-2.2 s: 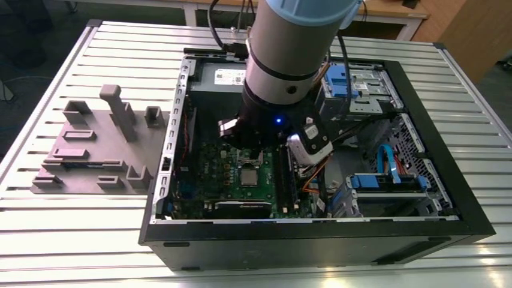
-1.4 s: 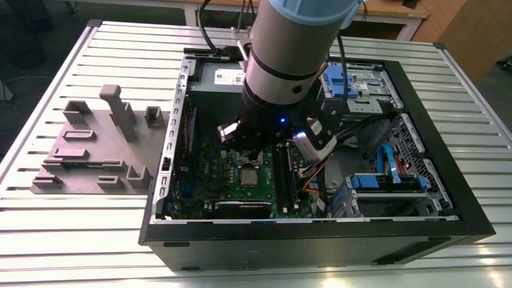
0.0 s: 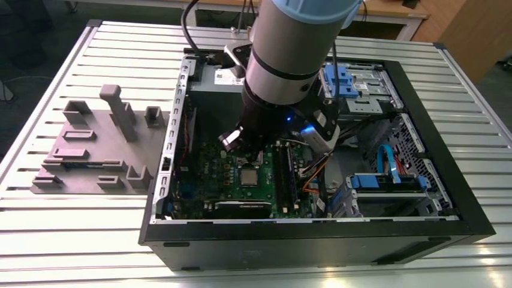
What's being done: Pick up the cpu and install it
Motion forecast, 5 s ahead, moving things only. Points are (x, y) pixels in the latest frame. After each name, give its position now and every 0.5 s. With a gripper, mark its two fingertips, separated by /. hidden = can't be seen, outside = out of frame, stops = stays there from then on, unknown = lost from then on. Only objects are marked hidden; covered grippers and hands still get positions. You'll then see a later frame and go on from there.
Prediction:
gripper: (251, 159)/(251, 159) (251, 160)/(251, 160) (251, 160)/(251, 160) (251, 160)/(251, 160) (253, 160)/(253, 160) (255, 161)/(255, 161) (257, 162)/(256, 162) (257, 162)/(256, 162) (257, 162)/(256, 162) (257, 159)/(257, 159) (264, 158)/(264, 158)

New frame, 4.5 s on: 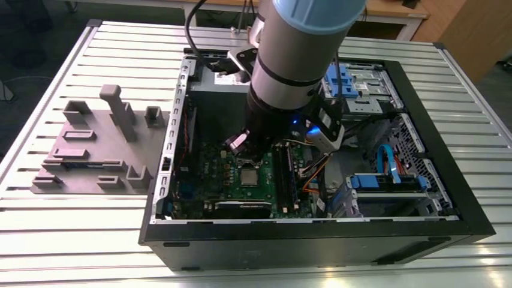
gripper: (257, 159)/(257, 159) (264, 158)/(264, 158) (269, 154)/(269, 154) (268, 153)/(268, 153) (267, 155)/(267, 155) (265, 157)/(265, 157) (266, 154)/(266, 154) (268, 150)/(268, 150) (271, 147)/(271, 147) stops

